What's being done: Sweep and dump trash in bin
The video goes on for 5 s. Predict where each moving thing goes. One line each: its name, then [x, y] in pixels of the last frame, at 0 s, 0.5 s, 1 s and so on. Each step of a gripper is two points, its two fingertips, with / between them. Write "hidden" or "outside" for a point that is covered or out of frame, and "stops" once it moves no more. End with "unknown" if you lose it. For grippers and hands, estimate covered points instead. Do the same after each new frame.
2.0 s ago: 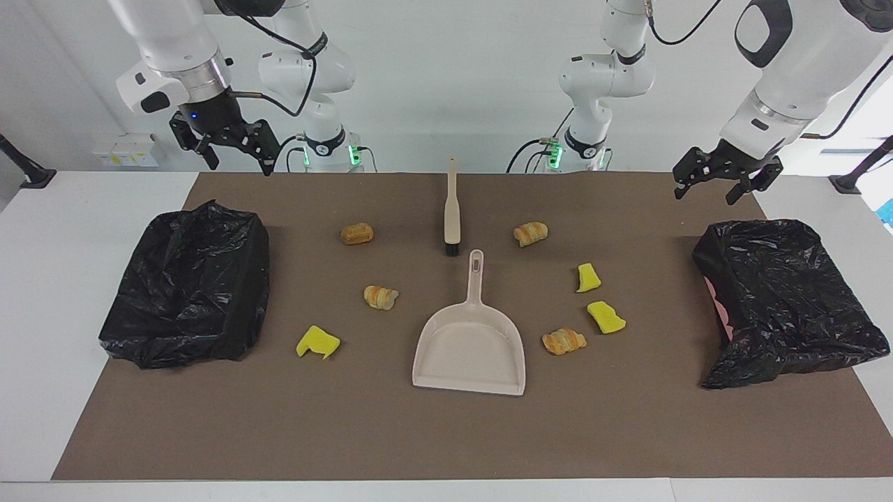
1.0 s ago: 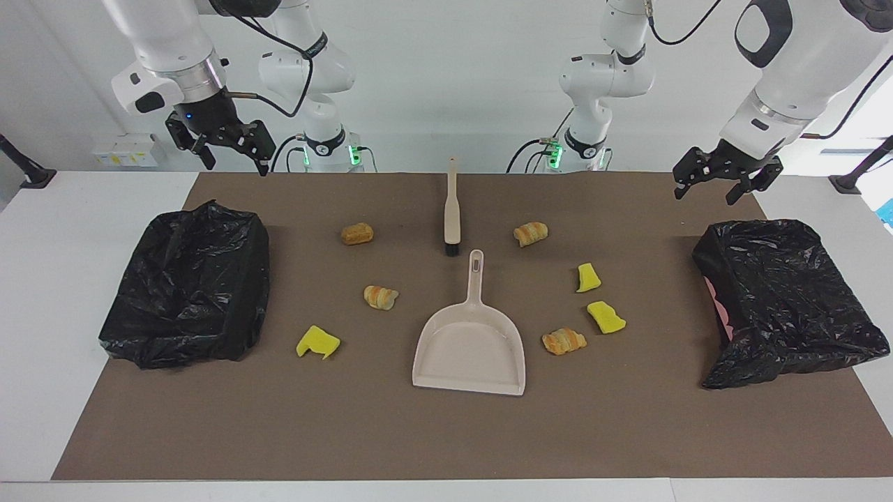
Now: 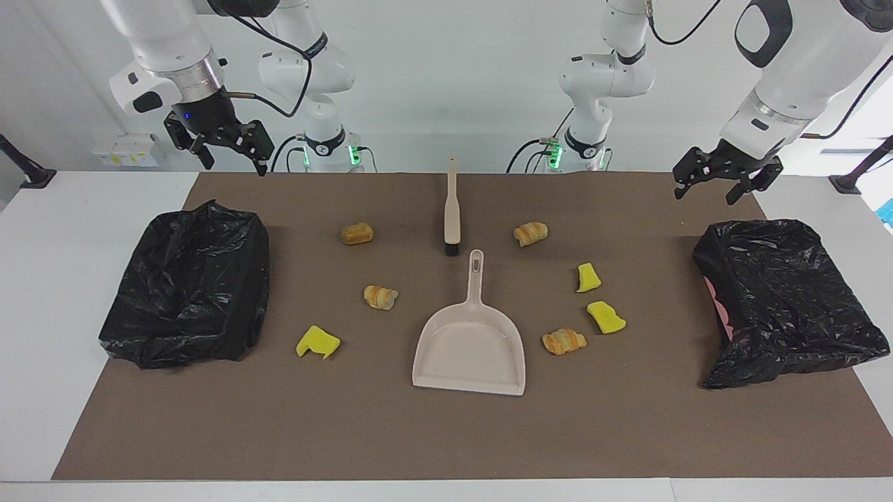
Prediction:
beige hand brush with black bristles: [452, 212] [452, 212] [452, 212] [452, 212] [452, 212] hidden hidden [452, 212] [452, 212] hidden [473, 218]
robot's left gripper: [681, 195]/[729, 200] [686, 193]/[734, 197] [620, 182]/[665, 187] [545, 174]/[586, 179] [487, 182]/[524, 190] [451, 177]/[484, 184] [439, 173]/[472, 179] [440, 180]/[472, 185] [442, 182]/[470, 186] [446, 184]/[464, 186] [456, 185]/[464, 186]
robot's right gripper: [212, 166]/[261, 172] [216, 167]/[266, 173] [244, 179]/[295, 181] [325, 221]/[374, 225] [397, 246]/[441, 250] [440, 256]/[482, 257] [456, 272]/[496, 272] [462, 267]/[499, 266] [464, 268]/[485, 268] [462, 274]/[475, 274] [424, 279]/[439, 275]

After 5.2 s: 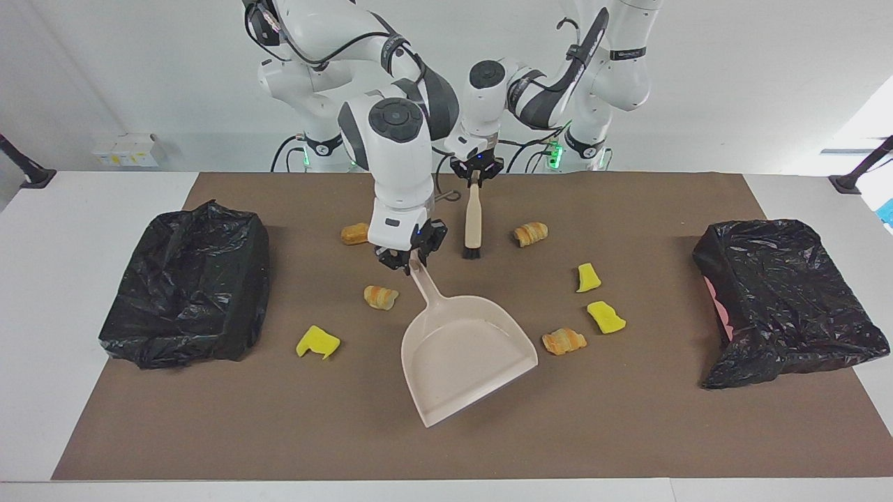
beige dustpan: [463, 347] [466, 311] [463, 301] [460, 291] stops
beige hand brush with black bristles: [473, 218] [518, 219] [534, 209] [550, 199] [548, 221] [542, 243] [537, 256] [550, 259] [589, 264] [635, 284] [622, 299]
small striped croissant: [530, 233] [537, 233] [537, 233] [537, 233] [531, 240] [517, 250] [507, 256] stops
robot's left gripper: [468, 186]/[477, 186] [502, 188]/[511, 186] [522, 174]/[531, 171] [525, 176]/[532, 171] [518, 201]/[525, 196] [517, 223]/[524, 219] [503, 238]/[509, 232] [518, 232]/[525, 227] [564, 236]/[572, 232] [628, 250]/[638, 248] [616, 274]/[626, 272]
robot's right gripper: [407, 271]/[420, 265] [385, 270]/[393, 258] [370, 276]/[373, 264] [387, 283]/[388, 271] [391, 286]/[391, 274] [389, 290]/[389, 277] stops

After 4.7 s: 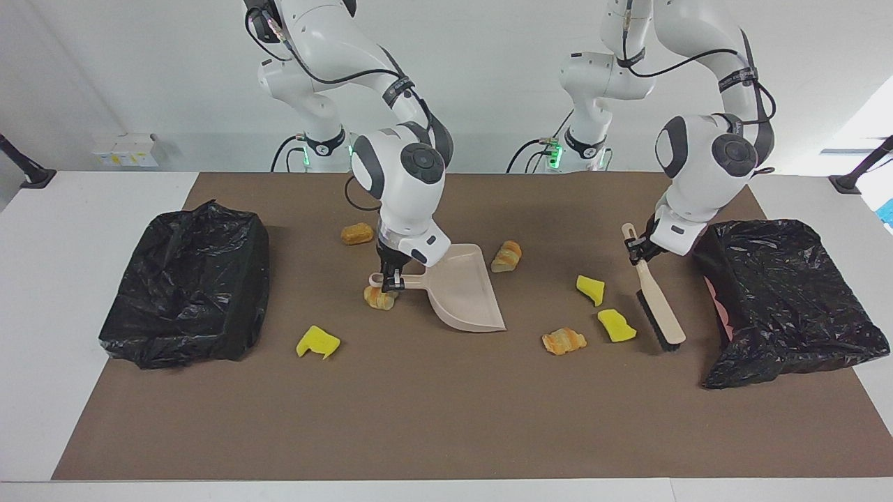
beige hand brush with black bristles: [656, 296] [597, 301] [537, 292] [500, 269] [522, 259] [576, 254] [598, 247] [543, 241] [505, 252] [463, 262] [502, 269]
small striped croissant: [507, 257] [507, 257] [507, 257] [507, 256] [506, 255] [505, 255] [505, 255] [505, 255] [465, 268] [444, 275] [448, 279]
orange striped croissant: [564, 340] [543, 341] [521, 340] [510, 339] stops
small yellow sponge piece: [590, 289] [582, 286] [578, 284] [578, 284] [578, 284] [583, 281] [587, 276] [543, 269] [502, 284] [459, 301] [463, 304]
larger yellow sponge piece: [615, 325] [569, 314] [514, 296] [473, 279] [469, 278] [469, 278] [469, 278] [469, 278] [446, 297] stops
robot's left gripper: [634, 263]/[644, 261] [596, 275]/[606, 275] [534, 259]/[544, 262] [493, 231]/[503, 233] [526, 224]/[536, 225] [581, 227]/[590, 225] [570, 215]/[579, 213] [520, 215]/[527, 212] [483, 226]/[491, 223] [444, 230]/[453, 228] [483, 228]/[492, 227]

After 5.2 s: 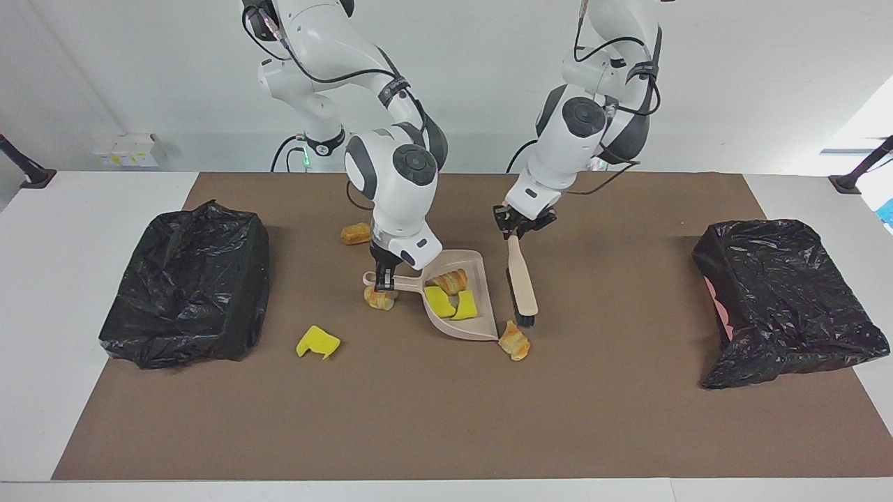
beige dustpan: [451, 293] [437, 310] [437, 311] [438, 310] [436, 310] [407, 312] [310, 283] [241, 257] [171, 248] [147, 249] [147, 245]
beige hand brush with black bristles: [519, 272] [539, 312] [526, 314] [476, 284] [508, 279] [529, 267] [489, 237] [465, 220] stops
small striped croissant: [449, 280] [440, 297] [440, 298] [437, 291] [433, 288] [405, 290] [313, 262] [246, 236] [177, 225] [179, 233] [206, 240]
orange striped croissant: [513, 340] [513, 340] [502, 335] [459, 302] [456, 297] [432, 301] [342, 273] [275, 247] [205, 241] [203, 254] [223, 262]
small yellow sponge piece: [465, 305] [449, 323] [449, 325] [447, 318] [445, 318] [415, 321] [319, 294] [250, 267] [180, 257] [178, 268] [198, 276]
larger yellow sponge piece: [440, 301] [426, 315] [424, 317] [426, 315] [423, 316] [391, 319] [293, 291] [223, 265] [150, 251] [150, 259] [176, 263]
robot's left gripper: [507, 238]/[517, 238] [533, 274]/[544, 276] [522, 275]/[532, 277] [463, 241]/[472, 242] [505, 252]/[515, 251] [518, 236]/[528, 234] [469, 208]/[478, 206] [447, 190]/[455, 189] [443, 193]/[468, 190] [475, 217]/[507, 212] [536, 240]/[572, 241]
robot's right gripper: [379, 290]/[379, 278] [364, 294]/[367, 282] [364, 295]/[367, 283] [366, 294]/[368, 282] [369, 298]/[371, 285] [327, 307]/[330, 293] [213, 275]/[219, 261] [110, 230]/[118, 217] [51, 213]/[59, 201] [42, 212]/[52, 199] [46, 201]/[55, 188]

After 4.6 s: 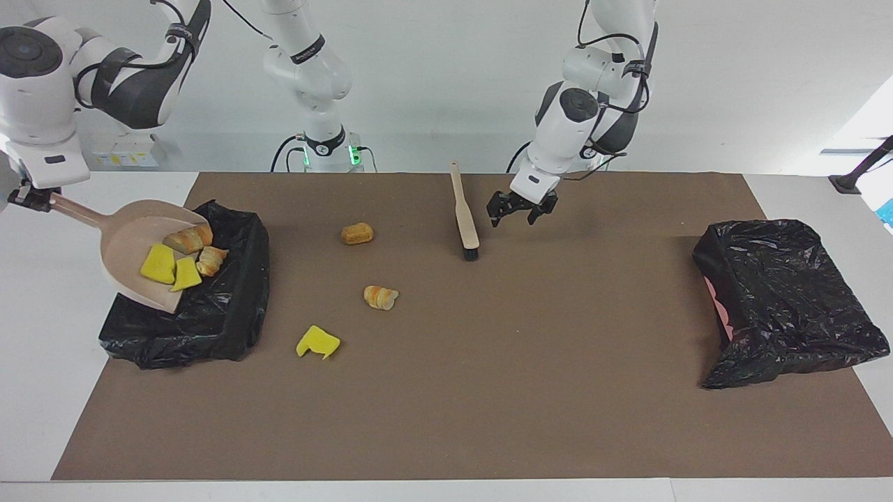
beige dustpan: [147, 250] [148, 243] [140, 234] [126, 223] [150, 233] [213, 263] [298, 322] [390, 373] [461, 378] [479, 376] [479, 378]
small striped croissant: [188, 237] [214, 241] [214, 238] [210, 241] hidden [207, 244] stops
small yellow sponge piece: [186, 273] [202, 278] [208, 278] [205, 278] hidden hidden [201, 278] stops
larger yellow sponge piece: [159, 264] [183, 262] [192, 261] [185, 266] hidden [177, 269] stops
robot's left gripper: [493, 225]/[526, 222] [559, 243]/[596, 244] [628, 233]/[669, 237] [682, 230]/[722, 231] [710, 210]/[751, 210] [714, 204]/[760, 202] [711, 204]/[756, 201] [708, 201]/[754, 200] stops
robot's right gripper: [42, 208]/[52, 195] [46, 198]/[55, 185] [47, 188]/[55, 175] [39, 174]/[45, 159] [30, 156]/[41, 143] [145, 192]/[160, 184] [250, 230]/[268, 226] [361, 281]/[378, 278] [452, 290]/[467, 289] [468, 298]/[482, 298] [463, 299]/[481, 298]

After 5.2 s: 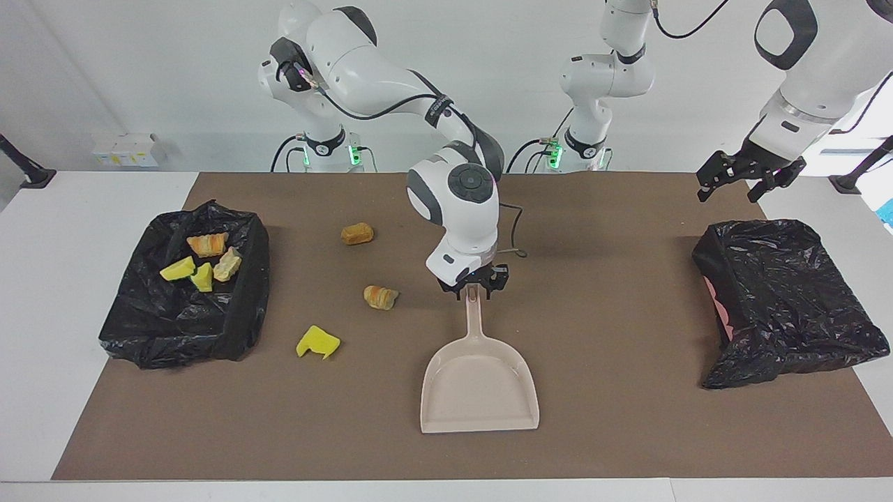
beige dustpan: [479, 378] [479, 378] [479, 378] [479, 378] [479, 378] [479, 378] [479, 378] [479, 378] [480, 378] [492, 384] [504, 376]
beige hand brush with black bristles: hidden [465, 218] [465, 218] [465, 218] [465, 218] [465, 218] [465, 218] [441, 212] [385, 214] [351, 204] [347, 199]
robot's left gripper: [705, 197]/[752, 198] [705, 197]/[752, 197] [708, 197]/[755, 197] [708, 192]/[756, 193] [637, 229]/[685, 234] [552, 274]/[596, 276] [478, 289]/[519, 287] [453, 300]/[492, 297] [466, 308]/[487, 306] [484, 316]/[498, 316] [527, 300]/[541, 305]
robot's right gripper: [460, 297]/[486, 296] [440, 263]/[483, 262] [422, 187]/[466, 184] [424, 178]/[461, 174] [437, 178]/[471, 174] [444, 180]/[475, 177] [453, 182]/[464, 181] [439, 176]/[448, 176] [395, 172]/[404, 175] [378, 166]/[386, 172] [382, 166]/[388, 172]

